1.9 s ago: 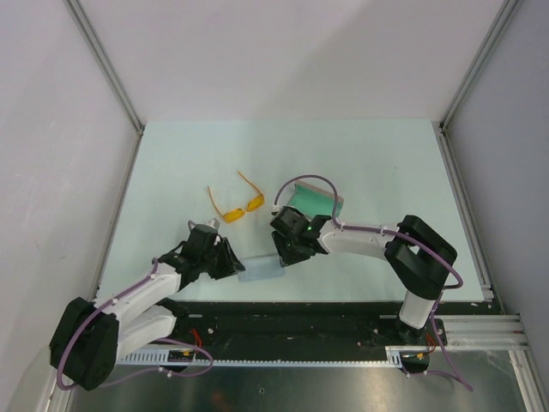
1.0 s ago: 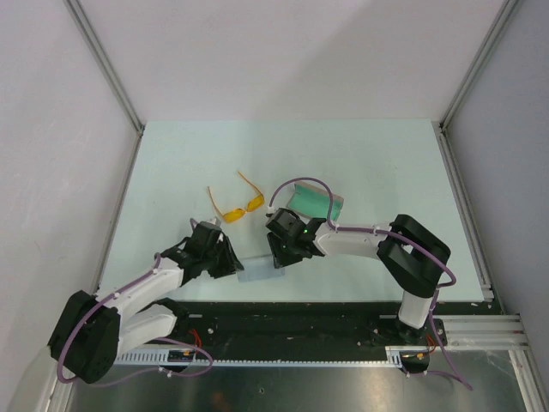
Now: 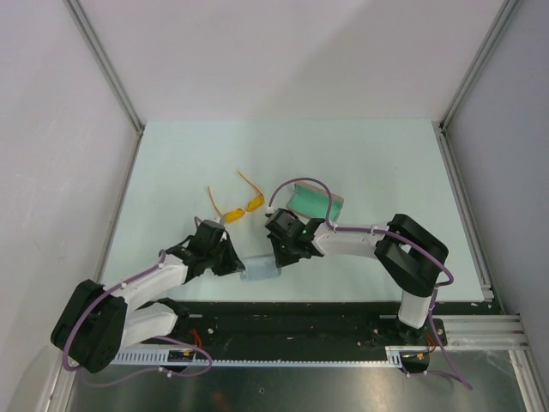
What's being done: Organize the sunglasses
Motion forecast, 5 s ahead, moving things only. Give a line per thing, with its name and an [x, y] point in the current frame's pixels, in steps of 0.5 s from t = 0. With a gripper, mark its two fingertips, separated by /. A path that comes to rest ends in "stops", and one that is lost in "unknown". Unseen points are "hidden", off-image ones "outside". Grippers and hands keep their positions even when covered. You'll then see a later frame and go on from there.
light blue cleaning cloth: [261, 269] [261, 269] [264, 258] [269, 246] [286, 224] [301, 208] [308, 207] [310, 209] stops
robot's left gripper: [241, 268]/[243, 267] [242, 268]/[242, 268] [244, 257]/[244, 257] [253, 239]/[253, 239] [271, 210]/[271, 210] [291, 194]/[291, 194] [298, 196]/[298, 196] stops
robot's right gripper: [278, 265]/[278, 265] [278, 265]/[278, 265] [281, 261]/[281, 261] [287, 246]/[287, 246] [302, 229]/[302, 229] [318, 216]/[318, 216] [325, 215]/[325, 215] [327, 217]/[327, 217] [329, 217]/[329, 217] stops

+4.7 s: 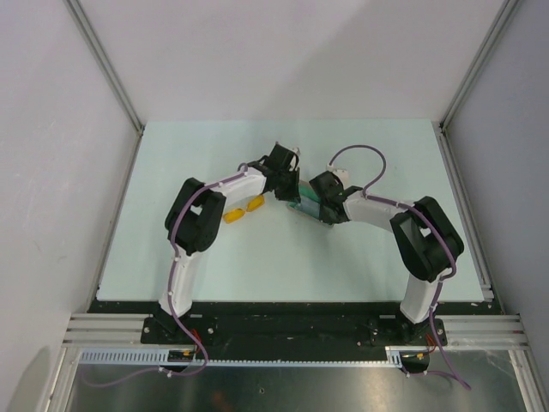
light blue cleaning cloth: [311, 210] [311, 210] [311, 210] [311, 210] [311, 210] [312, 210] [318, 212] [324, 214] [325, 215] [325, 215] hidden
green-lined glasses case: [315, 203] [315, 203] [315, 203] [315, 203] [315, 203] [315, 203] [320, 206] [324, 208] stops
robot's left gripper: [300, 201]/[300, 201] [296, 200]/[301, 200] [295, 193]/[302, 193] [287, 196]/[292, 195] [286, 195]/[290, 195] [288, 200]/[290, 200] [296, 208]/[297, 208] [298, 212]/[299, 212] stops
robot's right gripper: [330, 218]/[330, 218] [327, 216]/[333, 217] [328, 212]/[332, 212] [325, 213]/[325, 213] [325, 215]/[325, 215] [318, 210]/[318, 210] [312, 204]/[312, 204] [312, 211]/[312, 211] [309, 215]/[309, 215] [310, 212]/[310, 212] [304, 210]/[310, 209]

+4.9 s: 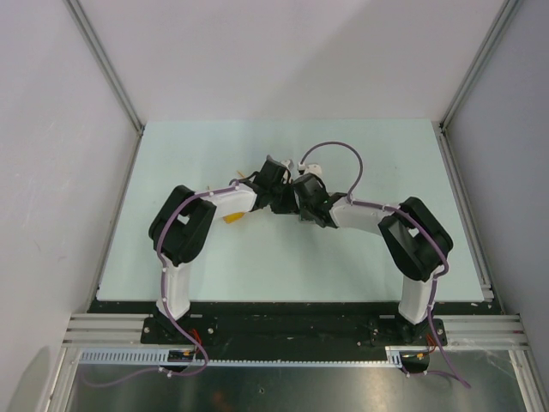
robot's left gripper: [299, 213]/[299, 213] [299, 213]/[299, 213] [298, 213]/[299, 213] [299, 213]/[299, 213] [299, 213]/[299, 213] [299, 213]/[299, 213] [298, 213]/[299, 213] [298, 214]/[299, 214] [292, 208]/[297, 208] [225, 201]/[247, 194] [201, 221]/[220, 210]
robot's right gripper: [306, 210]/[311, 209] [305, 212]/[311, 211] [305, 208]/[319, 206] [314, 212]/[330, 211] [312, 210]/[334, 209] [312, 208]/[336, 209] [312, 208]/[337, 208] [313, 205]/[339, 205] [312, 200]/[339, 199] [298, 198]/[325, 194] [294, 206]/[320, 201]

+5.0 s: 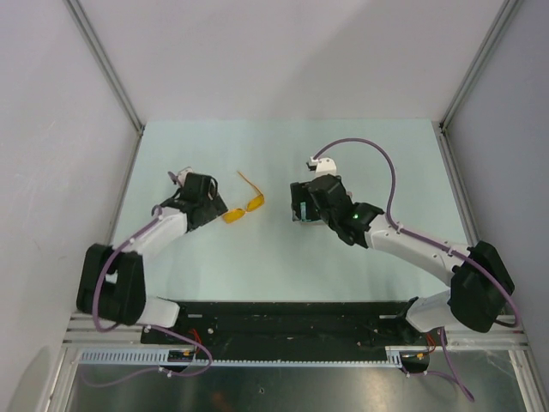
orange sunglasses: [240, 205] [240, 205] [240, 205] [240, 206] [253, 195] [273, 179] [281, 179] stops
robot's left gripper: [201, 221]/[221, 209] [211, 210]/[226, 201] [215, 213]/[223, 208] [219, 215]/[219, 214] [232, 207]/[232, 207] [248, 176]/[248, 176] [253, 169]/[253, 169] stops
robot's right gripper: [293, 205]/[320, 200] [296, 210]/[323, 205] [297, 210]/[323, 205] [300, 208]/[327, 203] [306, 201]/[332, 197] [320, 176]/[345, 178] [298, 159]/[323, 157] [279, 174]/[305, 168] [311, 155]/[341, 152] [318, 151]/[328, 151] [291, 160]/[302, 158]

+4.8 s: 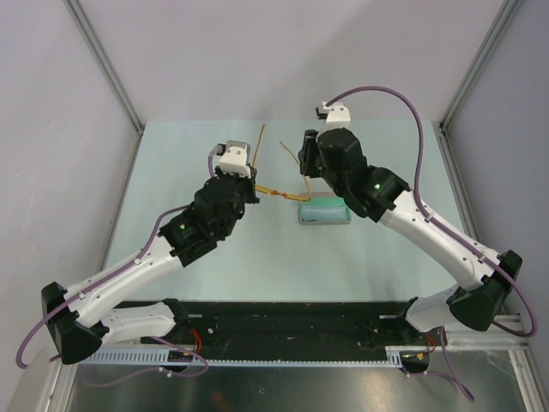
orange sunglasses: [281, 181] [280, 183] [278, 185] [287, 201] [294, 205] [294, 207] [292, 207] [289, 207] [287, 207] [284, 205] [280, 203]
robot's left gripper: [254, 169]/[254, 169] [255, 169]/[255, 169] [254, 165]/[254, 165] [274, 173]/[274, 173] [288, 163]/[288, 163] [290, 165]/[290, 165] [288, 164]/[288, 164] [286, 163]/[286, 163] [285, 163]/[285, 163] [284, 160]/[284, 160] [280, 157]/[280, 157]
robot's right gripper: [301, 154]/[310, 153] [281, 172]/[299, 167] [307, 160]/[328, 155] [305, 176]/[313, 170] [297, 192]/[300, 188] [292, 197]/[293, 194] [292, 199]/[291, 197] [290, 202]/[288, 200] [285, 203]/[285, 203] [284, 201]/[283, 200] [278, 201]/[278, 200]

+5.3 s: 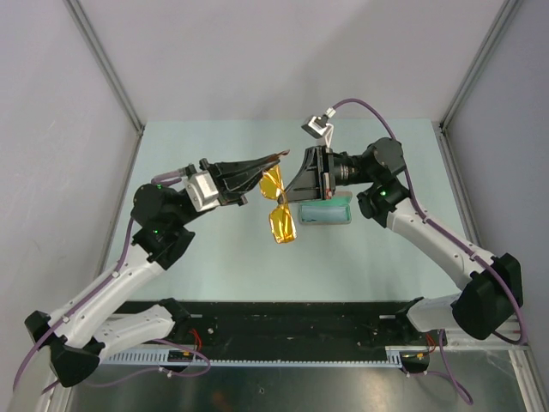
robot's left gripper: [278, 156]/[278, 156] [267, 140]/[279, 158] [246, 127]/[275, 158] [247, 127]/[277, 162] [250, 132]/[274, 168] [244, 133]/[267, 170] [235, 134]/[260, 171] [216, 121]/[247, 148] [218, 115]/[249, 135] [243, 125]/[264, 155] [259, 145]/[276, 174]
robot's right gripper: [277, 200]/[277, 200] [276, 197]/[276, 197] [282, 192]/[282, 192] [283, 195]/[283, 195] [285, 197]/[285, 197] [285, 196]/[285, 196] [284, 196]/[284, 196] [283, 192]/[283, 192] [280, 189]/[280, 189] stops

